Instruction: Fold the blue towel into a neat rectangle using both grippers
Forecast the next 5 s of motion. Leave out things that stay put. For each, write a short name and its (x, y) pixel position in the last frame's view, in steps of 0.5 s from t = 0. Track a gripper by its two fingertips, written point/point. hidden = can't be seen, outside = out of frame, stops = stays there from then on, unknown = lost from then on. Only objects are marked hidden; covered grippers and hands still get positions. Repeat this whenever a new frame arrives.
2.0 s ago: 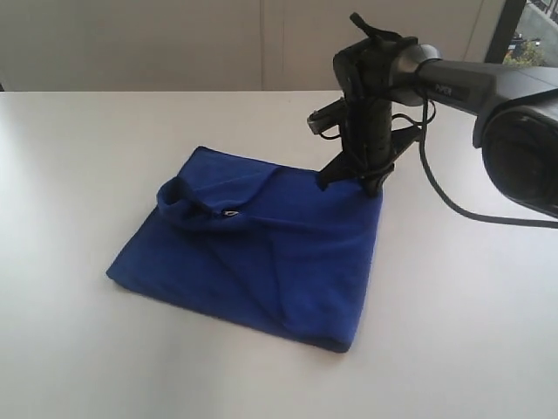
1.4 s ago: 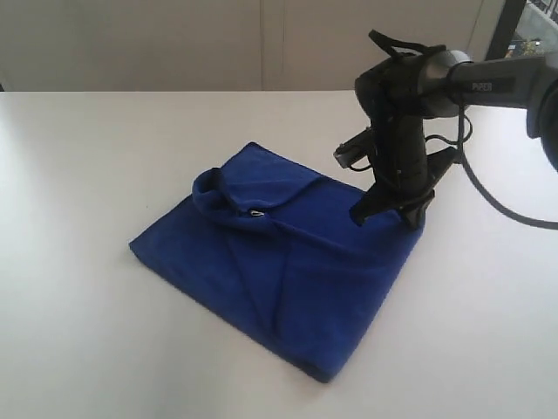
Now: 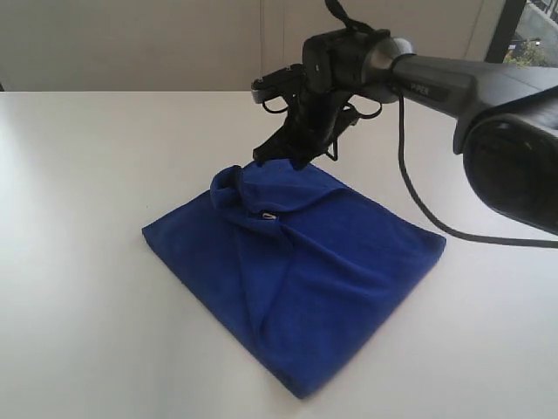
blue towel: (296, 265) (320, 240) (352, 225) (352, 225) (352, 225) (352, 226) (347, 229) (333, 238) stops
robot's right gripper: (292, 166)/(293, 166) (336, 163)/(337, 163) (401, 163)/(401, 163) (373, 130)/(374, 130) (289, 230)/(289, 230) (268, 265)/(268, 265) (257, 283)/(257, 283) (232, 275)/(232, 275) (367, 156)/(368, 156) (310, 167)/(327, 165) (303, 170)/(321, 168)

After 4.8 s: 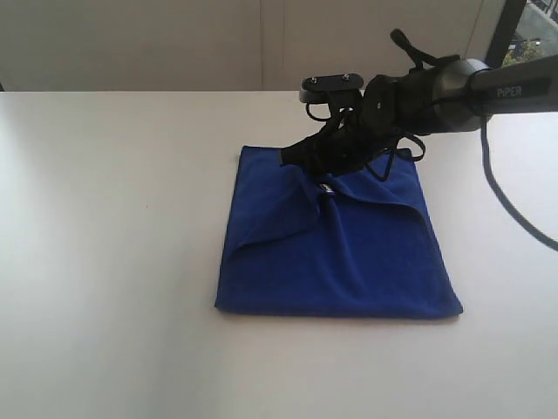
robot's left gripper: outside outside outside outside outside outside (88, 104)/(92, 104) (258, 149)/(260, 151) (313, 175)/(315, 177) (348, 174)/(350, 177) (340, 182)/(351, 206)
robot's right gripper: (302, 170)/(325, 168) (307, 172)/(317, 171) (314, 165)/(315, 165) (386, 147)/(387, 146) (390, 149)/(390, 149) (411, 149)/(412, 149) (409, 153)/(409, 153) (406, 156)/(407, 156) (405, 155)/(406, 155) (408, 153)/(409, 153) (413, 153)/(413, 153)

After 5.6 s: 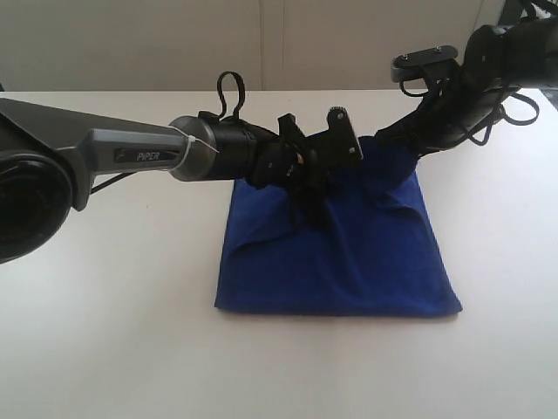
blue towel: (334, 235) (334, 235) (334, 235) (334, 233) (335, 226) (343, 230) (351, 238) (362, 264) (369, 267) (373, 258) (377, 270)
robot's left gripper: (325, 166)/(335, 186) (339, 173)/(350, 193) (343, 181)/(346, 186) (340, 160)/(342, 162) (256, 115)/(259, 117) (264, 137)/(267, 138) (291, 201)/(296, 203) (303, 240)/(308, 243) (296, 218)/(301, 221) (292, 238)/(297, 240) (299, 240)/(304, 242)
robot's right gripper: (413, 153)/(413, 153) (413, 153)/(413, 153) (413, 153)/(413, 153) (413, 152)/(413, 152) (436, 120)/(437, 120) (469, 112)/(470, 112) (547, 161)/(548, 161) (543, 209)/(543, 209) outside outside outside

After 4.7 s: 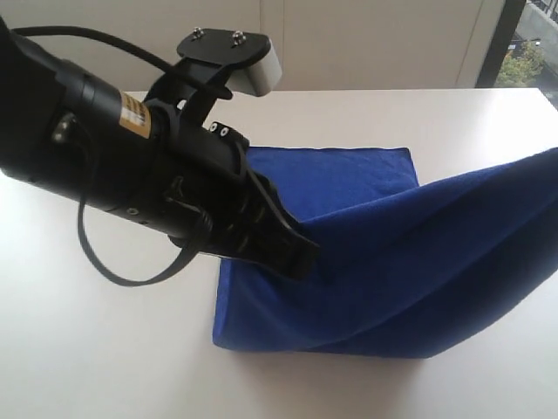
blue towel: (374, 253) (379, 281) (374, 264) (384, 242) (378, 285) (368, 278) (356, 270) (350, 260) (342, 256) (337, 235) (338, 214)
robot's left gripper: (295, 233)/(300, 235) (296, 246)/(301, 248) (299, 239)/(304, 240) (301, 199)/(306, 200) (279, 249)/(284, 251) (296, 203)/(301, 205) (302, 168)/(307, 169) (293, 153)/(298, 153) (271, 125)/(274, 124) (260, 106)/(263, 106) (266, 87)/(269, 86)
robot's right gripper: outside outside outside outside outside (553, 210)/(554, 209) (531, 185)/(531, 184) (486, 160)/(487, 160) (454, 145)/(455, 145) (437, 121)/(438, 121) (440, 98)/(441, 98)

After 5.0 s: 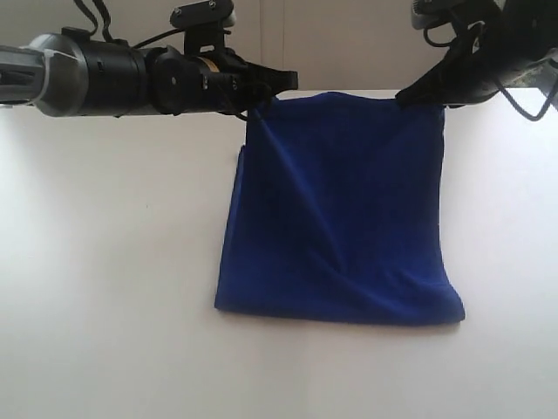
blue towel: (338, 214) (334, 211) (333, 219) (332, 231) stops
robot's left gripper: (266, 87)/(269, 86) (257, 91)/(260, 90) (256, 100)/(263, 98) (244, 103)/(276, 97) (216, 72)/(219, 71) (199, 79)/(202, 78) (224, 113)/(226, 113) (213, 113)/(215, 112) (229, 135)/(231, 134) (253, 149)/(254, 148) (250, 167)/(252, 167)
robot's right gripper: (440, 98)/(441, 98) (430, 104)/(430, 104) (421, 116)/(422, 116) (405, 116)/(434, 104) (450, 106)/(451, 106) (424, 145)/(424, 145) (419, 144)/(419, 144) (398, 167)/(398, 167) (375, 170)/(375, 170) stops

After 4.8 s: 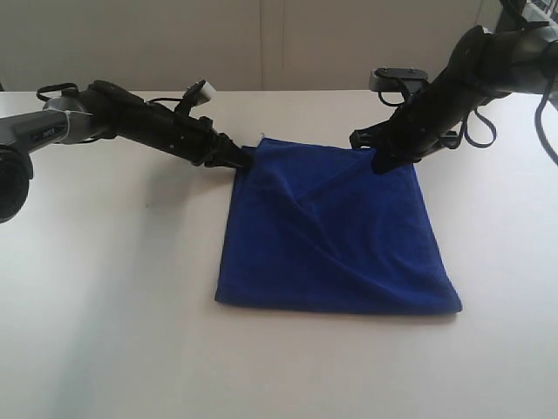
blue towel: (332, 231) (325, 229) (318, 227) (312, 224) (311, 223) stops
robot's left gripper: (254, 165)/(255, 164) (245, 172)/(247, 172) (229, 173)/(230, 172) (227, 166)/(228, 166) (220, 116)/(221, 116) (233, 121)/(241, 118) (227, 125)/(238, 123) (234, 137)/(244, 135) (242, 142)/(243, 141) (243, 126)/(244, 126) (237, 130)/(239, 130)

